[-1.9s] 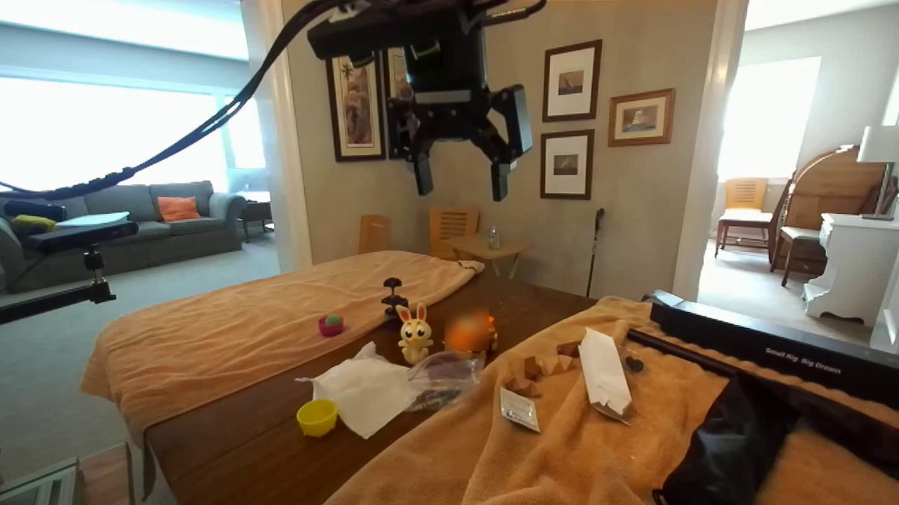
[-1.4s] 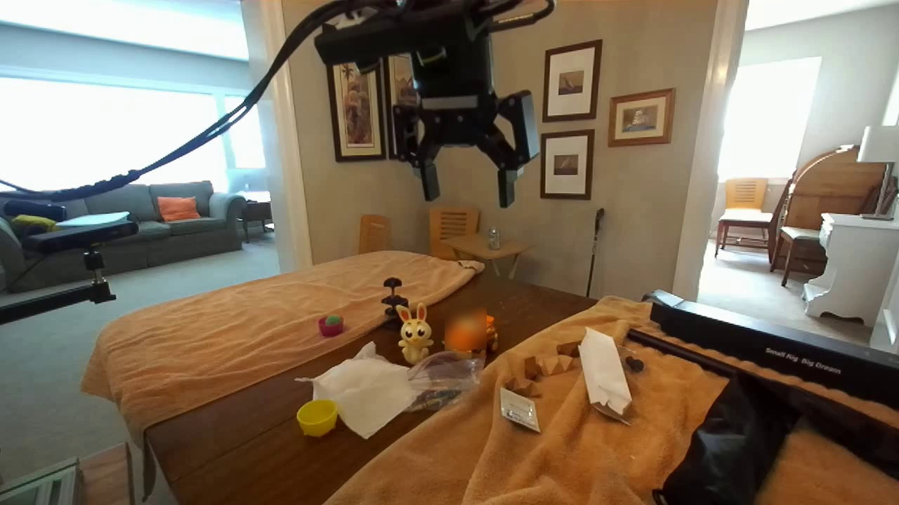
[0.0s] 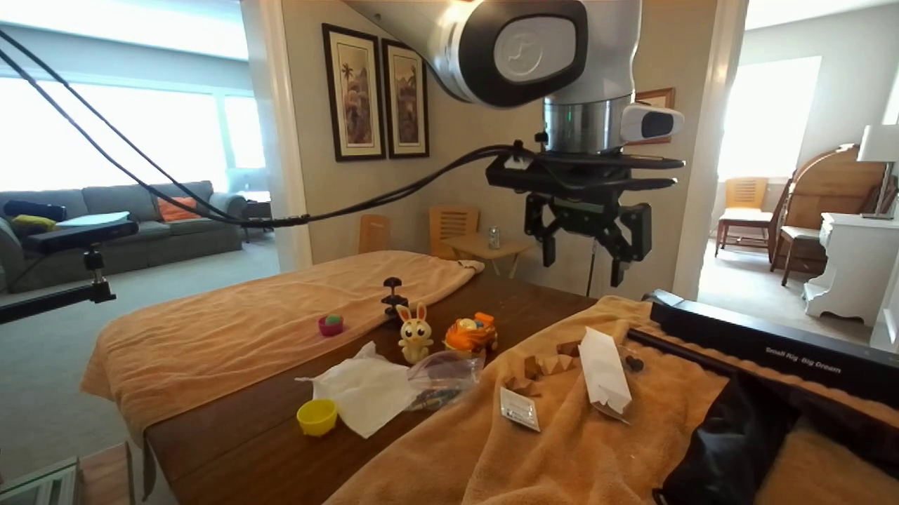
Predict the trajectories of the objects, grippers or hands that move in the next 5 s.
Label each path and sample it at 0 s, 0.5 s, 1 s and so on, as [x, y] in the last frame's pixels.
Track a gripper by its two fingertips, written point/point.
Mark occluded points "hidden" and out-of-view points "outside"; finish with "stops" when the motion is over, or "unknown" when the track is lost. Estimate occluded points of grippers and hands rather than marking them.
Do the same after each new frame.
gripper: [615, 286]/[553, 268] [623, 297]/[558, 285] [647, 312]/[582, 307] [650, 313]/[586, 309] [638, 328]/[578, 326] [637, 344]/[580, 343] [643, 356]/[586, 354] [630, 373]/[575, 368] [630, 380]/[575, 375] [638, 378]/[583, 374] [630, 386]/[584, 382]

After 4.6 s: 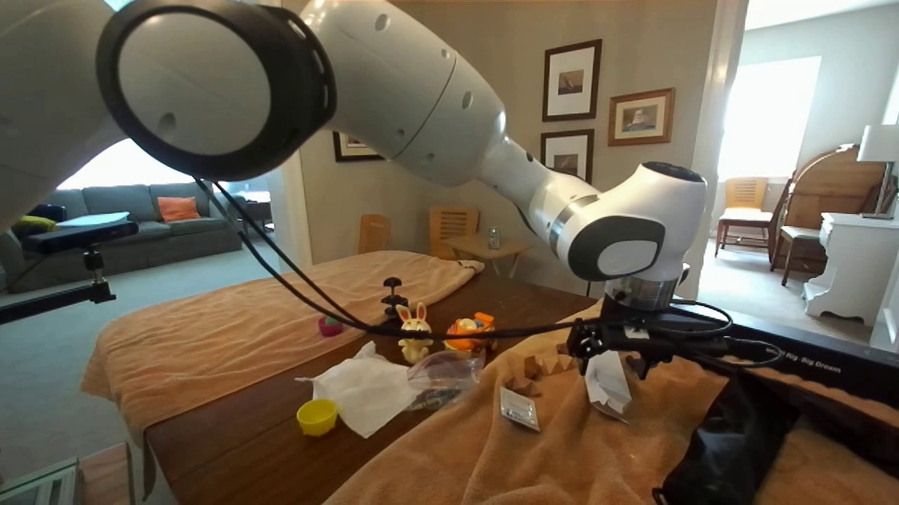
white cardboard box: [604, 373] [606, 373] [597, 352] [585, 332] [527, 329] [469, 325] [430, 332] [421, 356] [411, 380] [408, 397] [404, 406]
gripper: [637, 380]/[583, 376] [627, 387]/[587, 383] [613, 385]/[601, 384] [583, 339]/[582, 339] [517, 306]/[516, 306] [455, 311]/[454, 311] [426, 350]/[425, 350] [397, 374]/[396, 374] [403, 394]/[402, 393] [413, 411]/[412, 411] [408, 420]/[405, 419]

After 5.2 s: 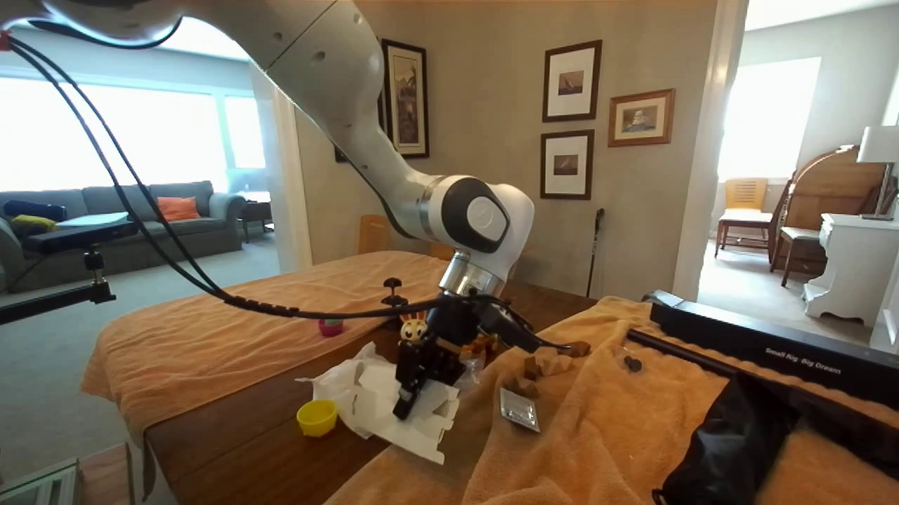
white cardboard box: [402, 410] [399, 438] [399, 442] [399, 442] [399, 442] [399, 442] [399, 442] [399, 442] [399, 442] [398, 443] [395, 448]
gripper: [412, 420]/[400, 418] [424, 416]/[392, 410] [448, 403]/[412, 404] [443, 403]/[407, 408] [432, 400]/[396, 409] [421, 412]/[384, 427] [415, 410]/[377, 431] [404, 415]/[366, 437] [404, 414]/[368, 437] [415, 410]/[380, 437] [417, 417]/[381, 444]

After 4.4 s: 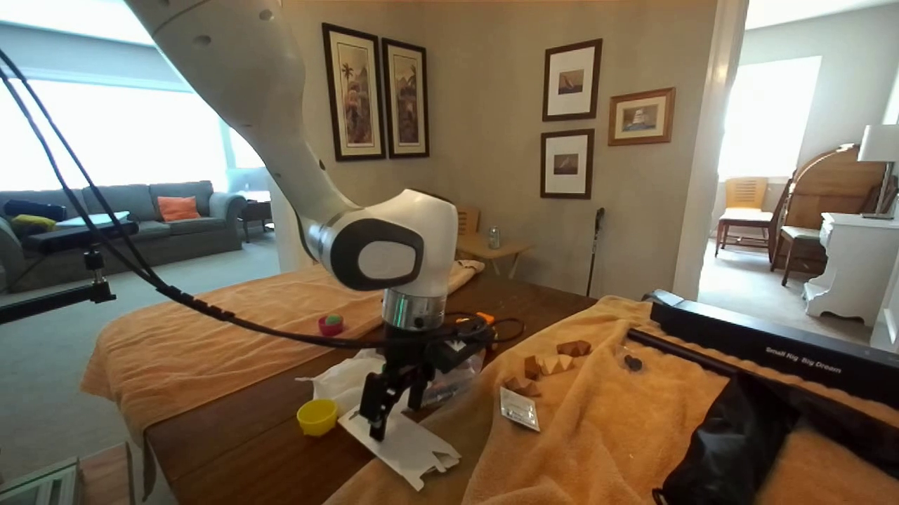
white cardboard box: [399, 442] [396, 447] [393, 452] [389, 456] [386, 457] [382, 457] [382, 457] [382, 457] [382, 457] [381, 459] [374, 466]
yellow cup: [317, 418] [317, 419] [316, 419] [315, 420] [313, 421] [311, 422] [310, 422] [310, 422] [310, 422] [308, 423] [299, 428]
white plastic wrapper: [365, 390] [362, 392] [359, 393] [356, 395] [354, 397] [351, 398] [351, 398] [351, 398] [351, 398] [350, 400] [342, 405]
gripper: [412, 410]/[378, 437] [416, 415]/[380, 442] [416, 425]/[387, 447] [407, 434]/[396, 443] [412, 415]/[383, 434] [407, 403]/[366, 423] [400, 403]/[356, 423] [400, 412]/[358, 435] [382, 436]/[341, 465] [386, 431]/[351, 462] [373, 434]/[338, 466]

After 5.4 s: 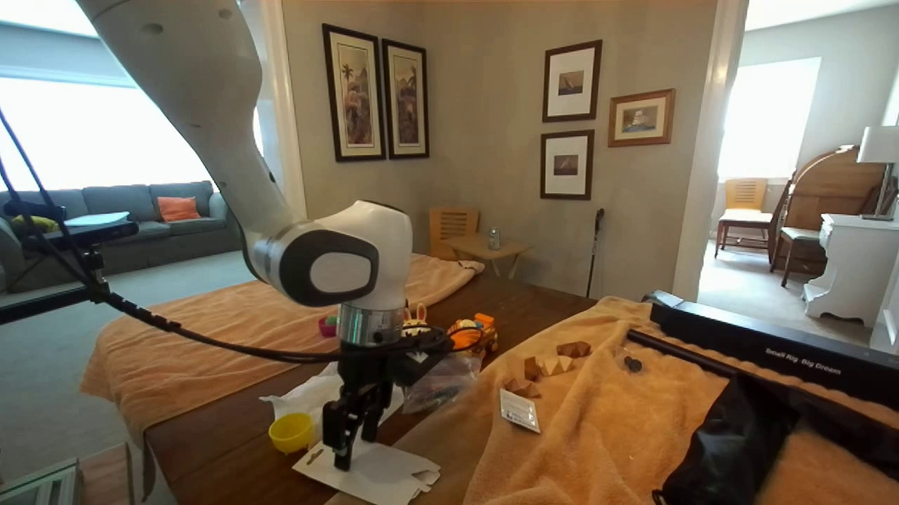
white cardboard box: [368, 471] [363, 473] [359, 476] [355, 480] [354, 486] [354, 487] [354, 493] [354, 502] hidden hidden hidden
yellow cup: [291, 432] [285, 437] [279, 442] [273, 446] stops
white plastic wrapper: [336, 410] [333, 413] [329, 417] [328, 422] [331, 428] stops
gripper: [368, 441]/[343, 465] [367, 437]/[337, 466] [356, 445]/[323, 481] [343, 458]/[307, 495] [335, 477]/[309, 504] [344, 461]/[308, 499] [346, 473]/outside [363, 478]/outside [372, 470]/outside [376, 483]/outside [381, 494]/outside

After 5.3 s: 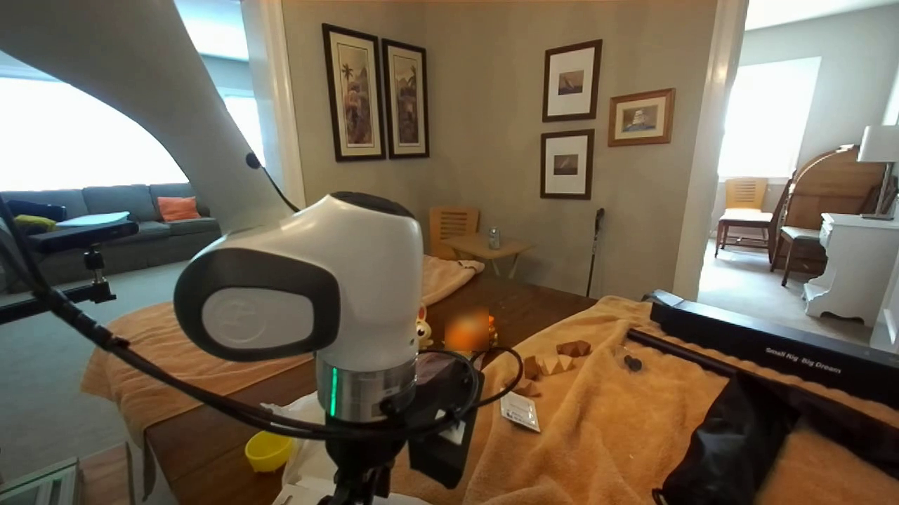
white cardboard box: hidden hidden hidden [355, 501] [357, 497] [361, 489] [368, 483] [369, 481] [370, 478] stops
gripper: [378, 498]/outside outside outside [374, 481]/outside [372, 473]/outside [369, 479]/outside [366, 489]/outside [374, 468]/outside [388, 458]/outside [390, 455]/outside [400, 457]/outside

